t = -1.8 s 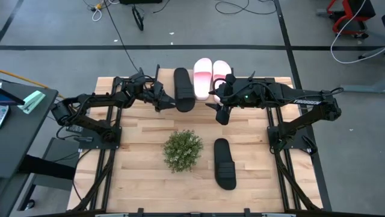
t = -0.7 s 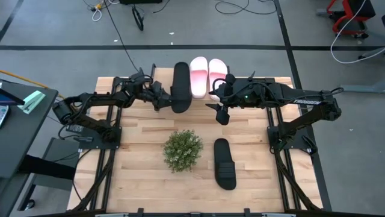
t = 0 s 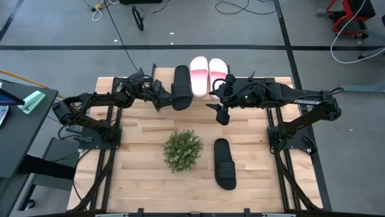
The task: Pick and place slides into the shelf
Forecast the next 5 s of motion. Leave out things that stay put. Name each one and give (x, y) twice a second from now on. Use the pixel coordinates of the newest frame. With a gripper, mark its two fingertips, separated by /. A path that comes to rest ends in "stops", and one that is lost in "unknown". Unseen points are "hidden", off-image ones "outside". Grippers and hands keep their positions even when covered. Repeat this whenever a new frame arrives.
black slide sandal: (224, 165) (224, 165) (224, 165) (224, 165) (224, 165) (224, 165) (224, 165) (224, 165) (225, 164) (226, 162) (219, 148)
robot's left gripper: (175, 101)/(175, 96) (176, 103)/(176, 98) (172, 101)/(172, 95) (161, 111)/(163, 108) (162, 133)/(165, 132) (164, 134)/(166, 136) (155, 139)/(159, 146) (147, 147)/(150, 155) (146, 144)/(149, 151) (147, 142)/(150, 148) (147, 141)/(150, 147)
robot's right gripper: (206, 104)/(209, 93) (206, 104)/(209, 93) (207, 105)/(210, 94) (209, 109)/(211, 98) (225, 138)/(223, 128) (234, 155)/(231, 146) (227, 160)/(226, 152) (226, 169)/(226, 162) (224, 172)/(225, 165) (225, 168)/(225, 168) (222, 158)/(222, 157)

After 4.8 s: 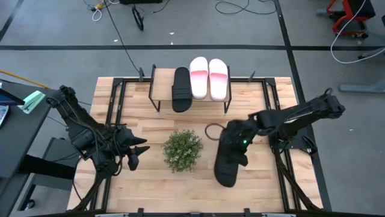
black slide sandal: (227, 160) (203, 126) (182, 98) (173, 91) (164, 84) (159, 80) (160, 80) (160, 77) (158, 74) (156, 78) (156, 78)
robot's left gripper: (147, 141)/(150, 147) (147, 140)/(150, 147) (147, 138)/(150, 144) (149, 127)/(154, 132) (150, 123)/(155, 127) (151, 124)/(154, 128) (151, 124)/(154, 128) (140, 114)/(145, 114) (140, 100)/(146, 99) (146, 101)/(156, 99) (150, 100)/(153, 99)
robot's right gripper: (227, 164)/(227, 164) (204, 124)/(204, 123) (185, 95)/(185, 95) (175, 82)/(175, 82) (167, 81)/(167, 81) (163, 79)/(163, 79) (165, 81)/(165, 81) (167, 79)/(167, 79) (163, 76)/(163, 75) (162, 81)/(161, 81) (162, 82)/(161, 81)

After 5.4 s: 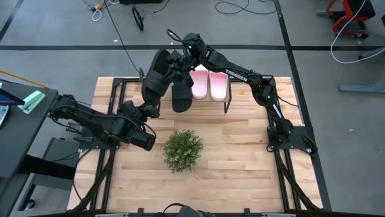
black slide sandal: (182, 90) (182, 90) (182, 90) (182, 90) (182, 90) (182, 90) (182, 90) (182, 90) (186, 90) (189, 90) (190, 90)
black slide sandal: (156, 78) (155, 77) (154, 76) (156, 81) (161, 85) (163, 84) (162, 85) (161, 86) (165, 87) (168, 88) (169, 90)
wooden shelf with black frame: (190, 87) (190, 87) (190, 87) (190, 87) (190, 87) (190, 87) (190, 87) (190, 87) (195, 87) stops
robot's left gripper: (151, 100)/(152, 99) (148, 98)/(149, 97) (149, 97)/(150, 97) (158, 105)/(158, 104) (163, 105)/(163, 104) (165, 102)/(165, 101) (163, 105)/(164, 103) (162, 105)/(162, 104) (166, 107)/(167, 106) (170, 109)/(171, 108) (173, 109)/(173, 107)
robot's right gripper: (162, 82)/(161, 81) (165, 82)/(160, 75) (171, 72)/(168, 60) (194, 90)/(193, 75) (209, 96)/(207, 80) (215, 103)/(212, 88) stops

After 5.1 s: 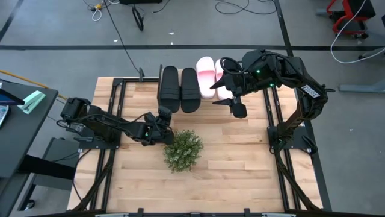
robot's left gripper: (172, 108)/(173, 107) (172, 109)/(173, 106) (171, 108)/(173, 104) (171, 107)/(172, 102) (172, 110)/(174, 105) (173, 114)/(174, 109) (173, 112)/(174, 107) (172, 117)/(173, 112) (164, 113)/(167, 113) (168, 110)/(169, 110) (170, 113)/(170, 113)
robot's right gripper: (213, 104)/(211, 89) (213, 104)/(211, 89) (213, 105)/(211, 90) (212, 106)/(209, 92) (211, 112)/(208, 98) (211, 113)/(208, 99) (211, 113)/(208, 99) (212, 113)/(208, 100) (220, 107)/(219, 103) (221, 102)/(221, 101) (227, 110)/(227, 110)

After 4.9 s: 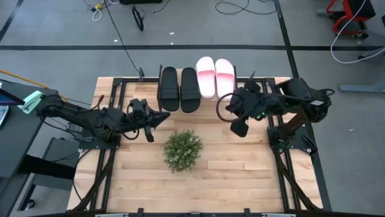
robot's left gripper: (170, 114)/(170, 114) (170, 117)/(170, 117) (170, 118)/(170, 118) (175, 107)/(175, 107) (155, 95)/(155, 95) (147, 95)/(147, 95) (144, 103)/(144, 103) (143, 104)/(143, 104) (144, 105)/(144, 105) (151, 116)/(151, 116) (154, 127)/(154, 127)
robot's right gripper: (227, 108)/(227, 108) (225, 112)/(225, 112) (206, 112)/(206, 112) (232, 115)/(232, 115) (240, 116)/(240, 116) (235, 114)/(235, 114) (234, 109)/(234, 109) stops

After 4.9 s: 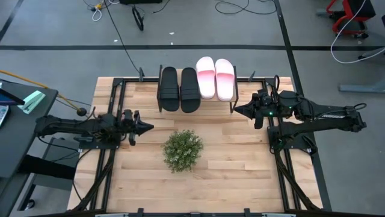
robot's left gripper: (154, 126)/(154, 126) (147, 120)/(147, 120) (149, 119)/(149, 119) (150, 121)/(150, 122) stops
robot's right gripper: (234, 109)/(234, 109) (234, 109)/(234, 109) (234, 109)/(234, 109) (243, 111)/(243, 111) (259, 109)/(259, 109) (256, 110)/(256, 110) (247, 120)/(247, 120) (245, 130)/(245, 130) (239, 130)/(239, 130) stops

